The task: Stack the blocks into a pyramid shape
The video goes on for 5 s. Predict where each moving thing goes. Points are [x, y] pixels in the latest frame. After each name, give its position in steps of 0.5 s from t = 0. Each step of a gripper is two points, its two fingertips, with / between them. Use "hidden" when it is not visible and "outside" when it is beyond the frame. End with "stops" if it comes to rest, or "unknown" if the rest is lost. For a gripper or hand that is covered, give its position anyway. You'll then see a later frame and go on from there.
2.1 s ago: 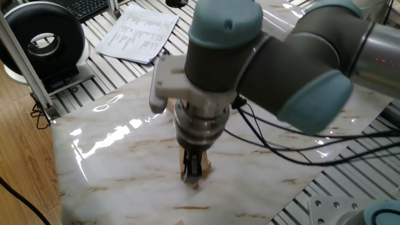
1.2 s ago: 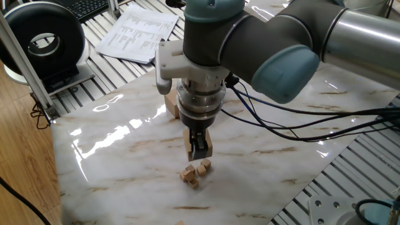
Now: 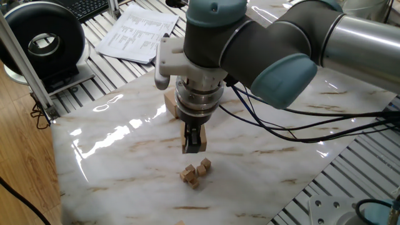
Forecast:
large wooden cube: [194, 137] [193, 133] [192, 129] [193, 123] [194, 121] [191, 118] [188, 115] [186, 111] [186, 103] [185, 85] [183, 78]
gripper: [189, 138]/[189, 138] [190, 140]/[190, 139] [189, 133]/[189, 133] [188, 125]/[188, 124] [190, 124]/[190, 124] [186, 121]/[186, 121] [183, 117]/[183, 117] [181, 115]/[181, 115] [181, 102]/[181, 101] [179, 85]/[179, 84] [178, 77]/[178, 77]

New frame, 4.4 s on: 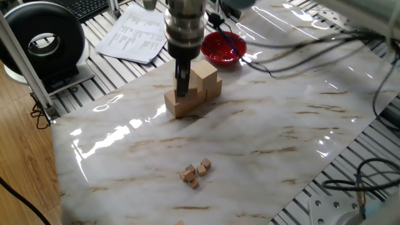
large wooden cube: [186, 86] [184, 79] [182, 72] [183, 72] [185, 72] [186, 73] [187, 75] [189, 77] [188, 79] stops
gripper: [180, 90]/[180, 89] [178, 79]/[178, 79] [178, 75]/[178, 74] [179, 73]/[179, 73] [181, 75]/[180, 74] [183, 76]/[183, 76] [184, 77]/[183, 77] [184, 79]/[184, 79] [184, 81]/[183, 80] [182, 82]/[182, 82] [184, 84]/[184, 84]

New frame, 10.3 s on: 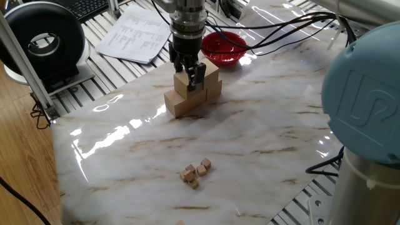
gripper: [189, 90]/[180, 81] [191, 90]/[179, 79] [191, 90]/[180, 79] [192, 90]/[179, 77] [193, 90]/[178, 76] [196, 87]/[180, 73] [204, 84]/[186, 70] [210, 82]/[192, 69] [212, 82]/[193, 68] [209, 82]/[192, 70] [207, 83]/[192, 72]

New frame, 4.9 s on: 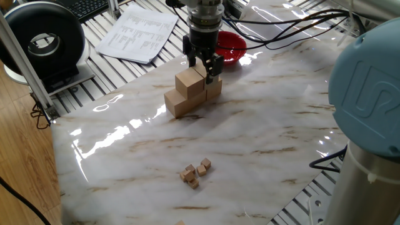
gripper: [207, 83]/[192, 72] [205, 83]/[192, 72] [203, 83]/[190, 72] [202, 83]/[189, 72] [202, 84]/[188, 72] [205, 84]/[186, 69] [199, 82]/[182, 67] [188, 83]/[173, 67] [171, 94]/[160, 75] [160, 108]/[154, 88] [154, 100]/[154, 99]

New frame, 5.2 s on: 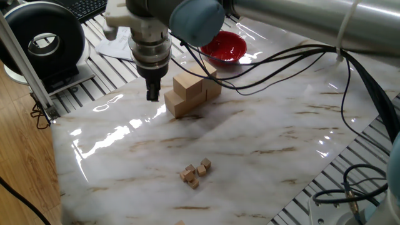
gripper: [156, 99]/[156, 98] [152, 96]/[152, 95] [149, 88]/[150, 88] [145, 89]/[145, 88] [146, 90]/[146, 89] [139, 95]/[140, 95] [129, 115]/[129, 115] [132, 132]/[133, 132] [137, 145]/[138, 145] [138, 145]/[139, 145] [149, 141]/[149, 140]

